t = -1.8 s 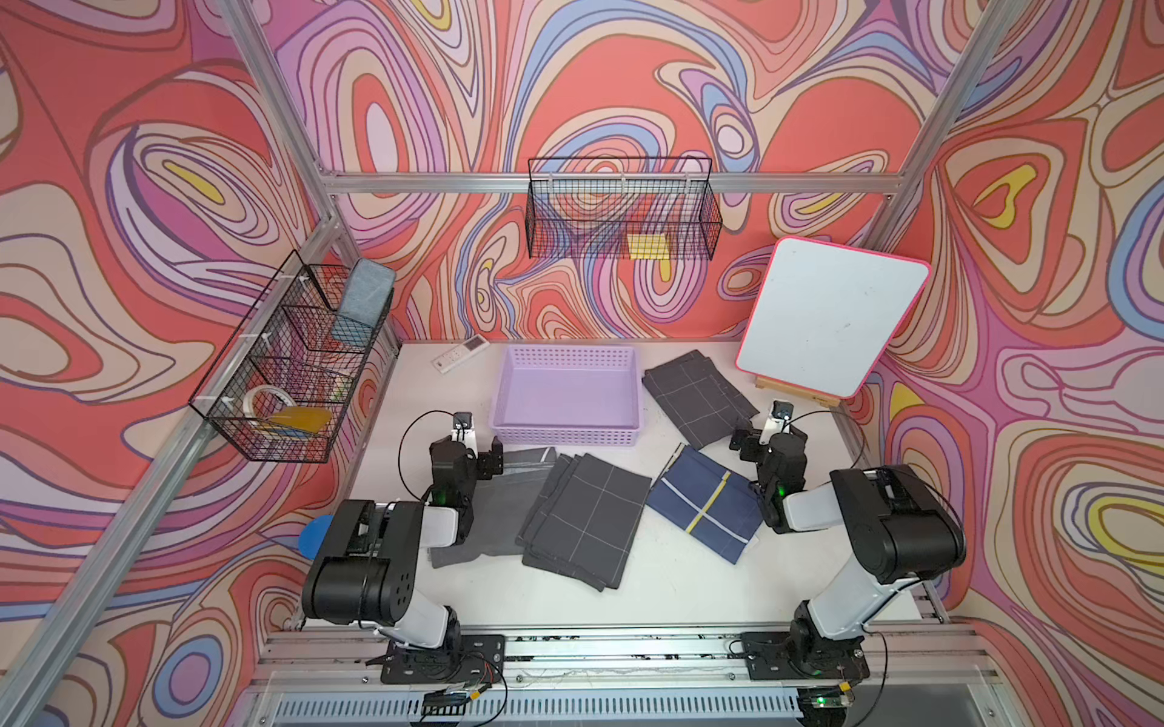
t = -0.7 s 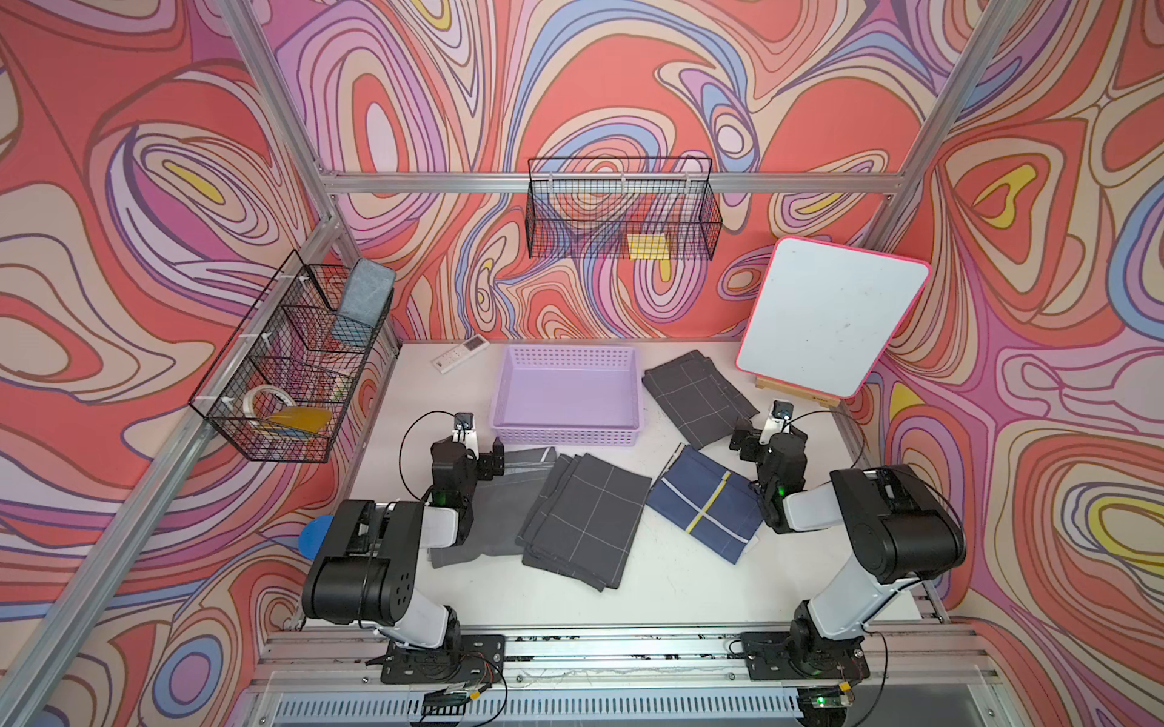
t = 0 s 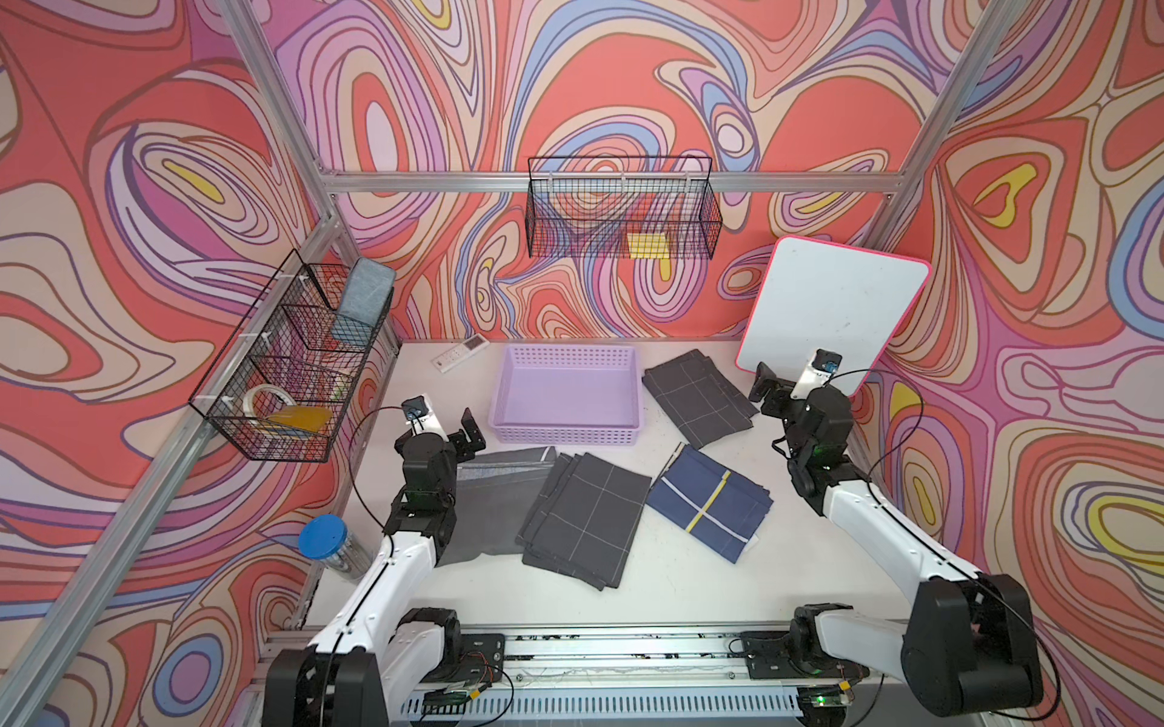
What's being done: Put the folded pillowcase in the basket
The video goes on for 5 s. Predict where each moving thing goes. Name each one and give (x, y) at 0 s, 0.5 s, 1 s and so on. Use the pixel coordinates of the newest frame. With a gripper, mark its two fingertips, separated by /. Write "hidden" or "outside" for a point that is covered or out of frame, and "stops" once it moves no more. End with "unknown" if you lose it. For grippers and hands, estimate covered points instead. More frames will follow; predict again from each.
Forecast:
dark gray checked pillowcase: (586, 520) (586, 520) (586, 520) (586, 520) (586, 520) (586, 520) (601, 523) (617, 531) stops
robot's left gripper: (421, 426)/(468, 411) (462, 455)/(501, 441) (512, 492)/(550, 485) (515, 511)/(553, 504) (515, 512)/(553, 505) (514, 515)/(552, 508) (514, 515)/(552, 507) (514, 515)/(551, 507) (518, 524)/(554, 512) (535, 554)/(574, 544) (553, 552)/(589, 542)
robot's right gripper: (762, 366)/(809, 377) (689, 403)/(726, 408) (640, 451)/(671, 448) (635, 482)/(661, 480) (636, 482)/(653, 481) (639, 481)/(643, 481) (662, 479)/(663, 479) (677, 511)/(699, 515) (640, 482)/(667, 476) (640, 490)/(666, 482) (648, 507)/(674, 500)

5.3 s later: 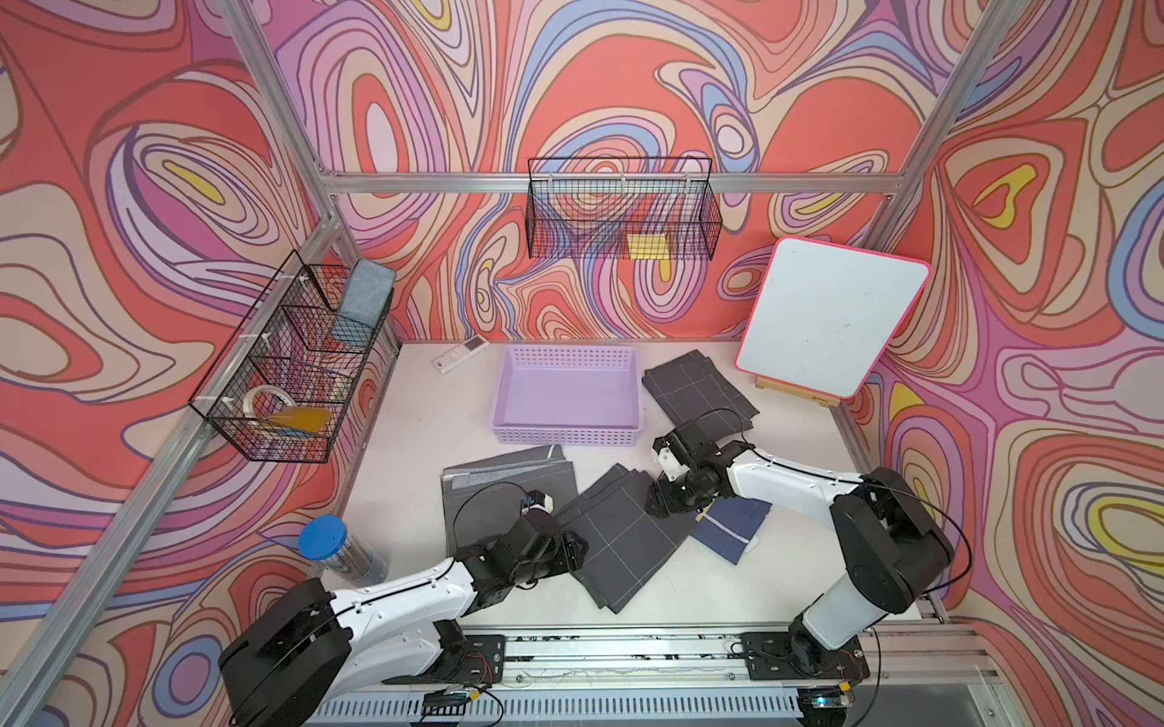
dark gray checked pillowcase: (620, 534) (620, 534) (597, 520) (591, 520) (591, 520) (587, 520) (586, 520) (585, 517) (583, 496) (580, 449) (571, 400)
robot's left gripper: (561, 553)/(586, 546) (576, 546)/(577, 546) (553, 519)/(554, 519) (530, 524)/(554, 516) (539, 532)/(547, 529) (536, 530)/(538, 530) (537, 530)/(539, 530) (537, 529)/(538, 528) (534, 511)/(535, 511) (536, 450)/(538, 450) (534, 393)/(536, 393)
robot's right gripper: (649, 510)/(674, 503) (648, 509)/(673, 502) (642, 504)/(666, 499) (629, 492)/(652, 489) (624, 486)/(647, 483) (618, 488)/(640, 485) (606, 493)/(622, 491) (615, 494)/(616, 494) (615, 476)/(617, 476) (617, 434)/(619, 434) (603, 394)/(605, 394)

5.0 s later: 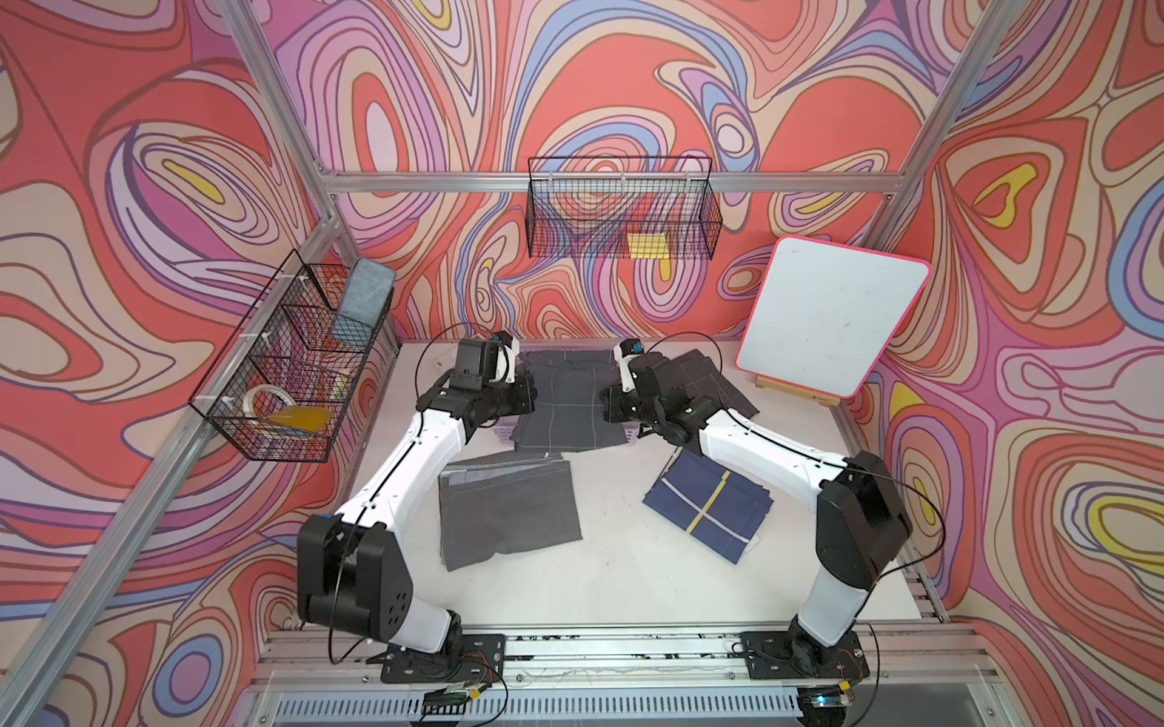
dark gray checked pillowcase: (571, 400) (568, 373) (568, 383) (569, 397) stops
gray pillowcase with light band: (509, 505) (509, 505) (509, 505) (509, 505) (509, 505) (509, 505) (509, 505) (509, 505) (513, 507) (526, 513) (560, 519)
robot's left gripper: (534, 393)/(536, 393) (533, 357)/(534, 357) (535, 375)/(537, 375) (519, 380)/(548, 374) (503, 387)/(539, 375) (480, 456)/(519, 439) (468, 476)/(507, 457) (466, 482)/(505, 463) (466, 489)/(505, 471) (466, 494)/(506, 476) (475, 507)/(513, 491)
robot's right gripper: (603, 394)/(605, 394) (601, 364)/(603, 364) (600, 378)/(601, 378) (589, 382)/(613, 384) (605, 384)/(632, 385) (571, 462)/(596, 456) (557, 477)/(581, 471) (547, 476)/(569, 470) (553, 475)/(554, 475) (575, 487)/(577, 487) (611, 493)/(613, 492)

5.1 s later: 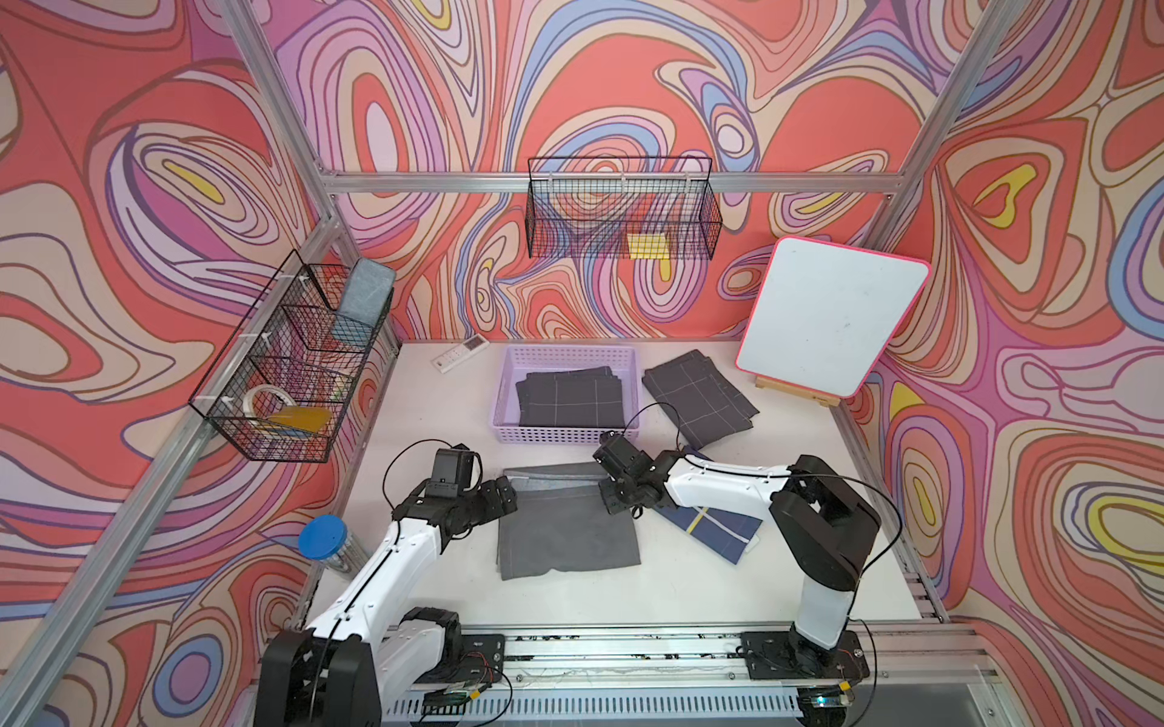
gray pillowcase with light band: (567, 520) (567, 520) (567, 520) (568, 520) (568, 517) (565, 502) (565, 465) (564, 417) (563, 385) stops
robot's left gripper: (479, 511)/(515, 495) (493, 520)/(522, 510) (502, 512)/(521, 505) (517, 508)/(518, 507) (513, 503)/(515, 502) (507, 495)/(509, 495) (509, 450)/(511, 449) (511, 398)/(514, 397) (518, 361)/(520, 361) (525, 363)/(526, 363) (529, 369)/(532, 368)
robot's right gripper: (614, 492)/(615, 492) (613, 491)/(615, 491) (612, 492)/(614, 491) (612, 494)/(614, 493) (613, 482)/(615, 482) (613, 471)/(615, 471) (618, 428)/(619, 428) (611, 389)/(613, 389) (605, 364)/(606, 364) (611, 361)/(612, 361) (611, 371)/(612, 371)

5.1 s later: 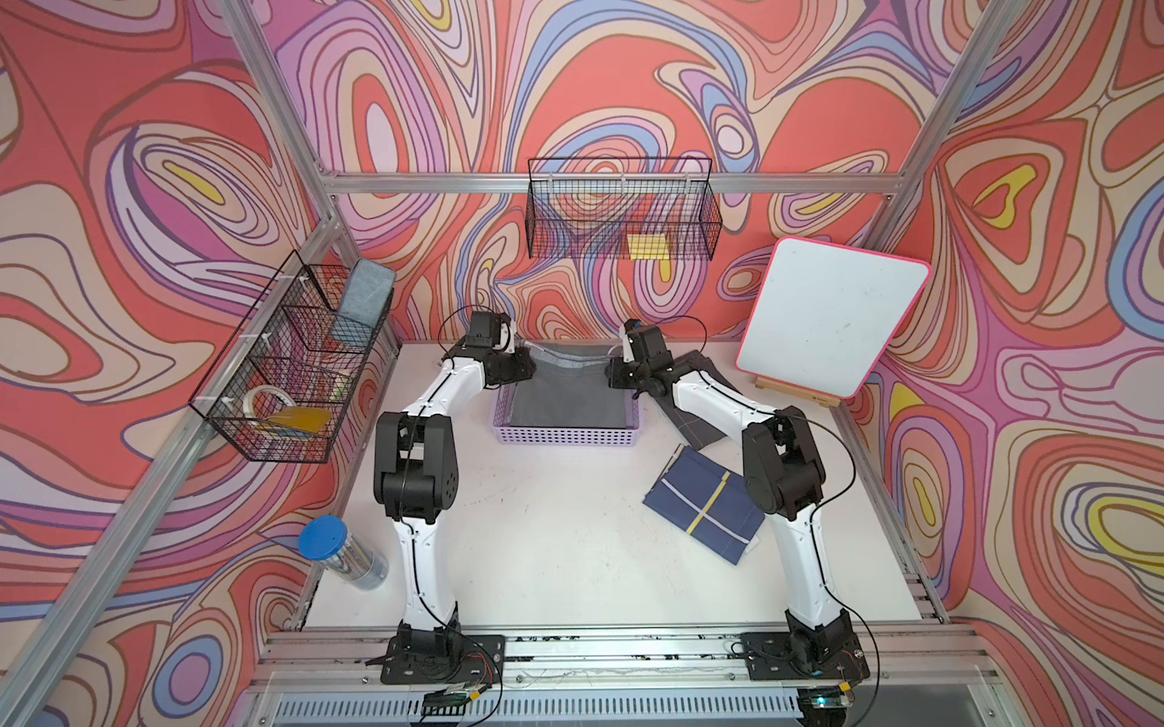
navy striped pillowcase: (707, 503) (707, 503) (707, 503) (707, 503) (707, 503) (685, 498) (637, 501) (614, 507) stops
robot's left gripper: (524, 369)/(537, 365) (502, 368)/(538, 357) (512, 422)/(549, 411) (525, 468)/(561, 461) (523, 480)/(558, 472) (523, 484)/(558, 476) (520, 486)/(556, 477) (522, 493)/(555, 484) (534, 515)/(566, 507) (555, 501)/(572, 498) (565, 496)/(566, 496)
robot's right gripper: (607, 369)/(615, 370) (610, 362)/(634, 363) (651, 397)/(683, 398) (667, 476)/(708, 481) (652, 475)/(692, 480) (626, 478)/(663, 480) (563, 505)/(598, 499) (548, 517)/(585, 507) (608, 474)/(650, 467) (640, 479)/(683, 475) (642, 476)/(682, 472)

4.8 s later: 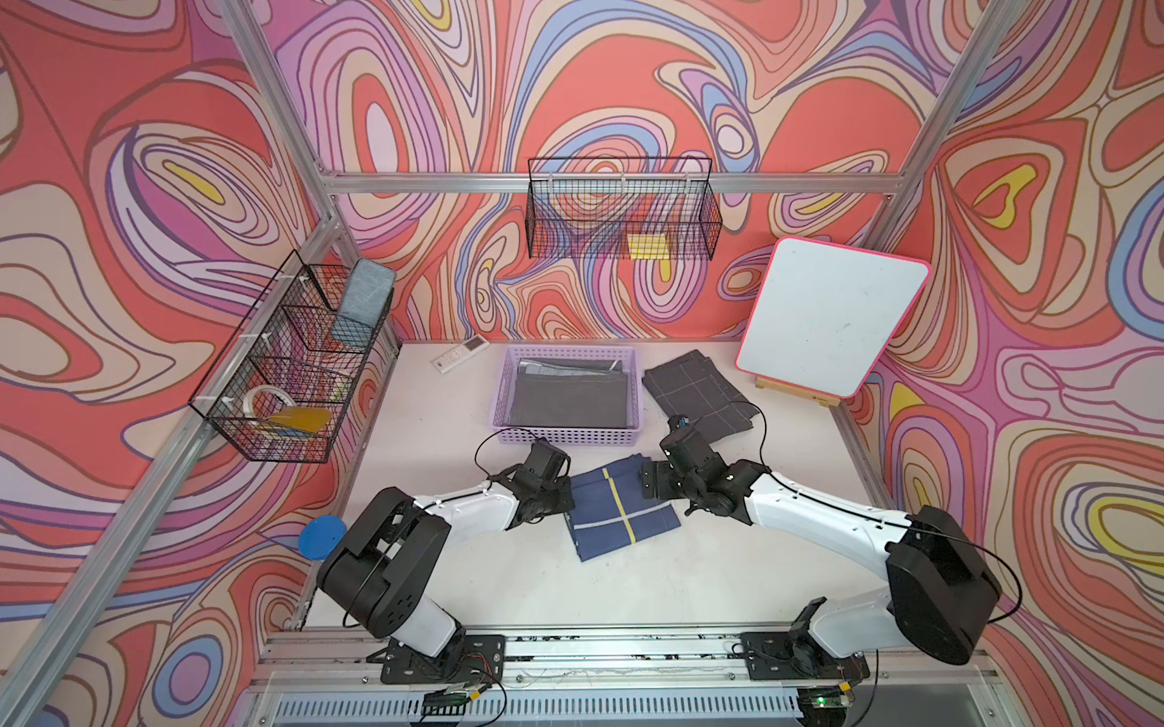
navy striped pillowcase: (618, 507) (620, 507) (612, 506) (607, 505) (607, 505) (607, 503) (606, 485) (595, 443) (578, 400) (569, 388) (573, 389)
robot's left gripper: (563, 498)/(567, 497) (566, 496)/(567, 495) (557, 492)/(558, 492) (555, 489)/(556, 489) (556, 491)/(557, 491) (557, 489)/(557, 488) (554, 470)/(555, 470) (543, 409)/(543, 409) (527, 374)/(527, 374) (528, 358)/(529, 358) (533, 360)/(534, 360)
robot's right gripper: (642, 475)/(684, 472) (640, 486)/(671, 482) (635, 477)/(659, 474) (632, 474)/(652, 471) (635, 475)/(643, 474) (639, 476)/(640, 476) (644, 456)/(645, 456) (636, 411)/(637, 411) (613, 374)/(614, 374) (599, 361)/(600, 361) (608, 367)/(609, 367)

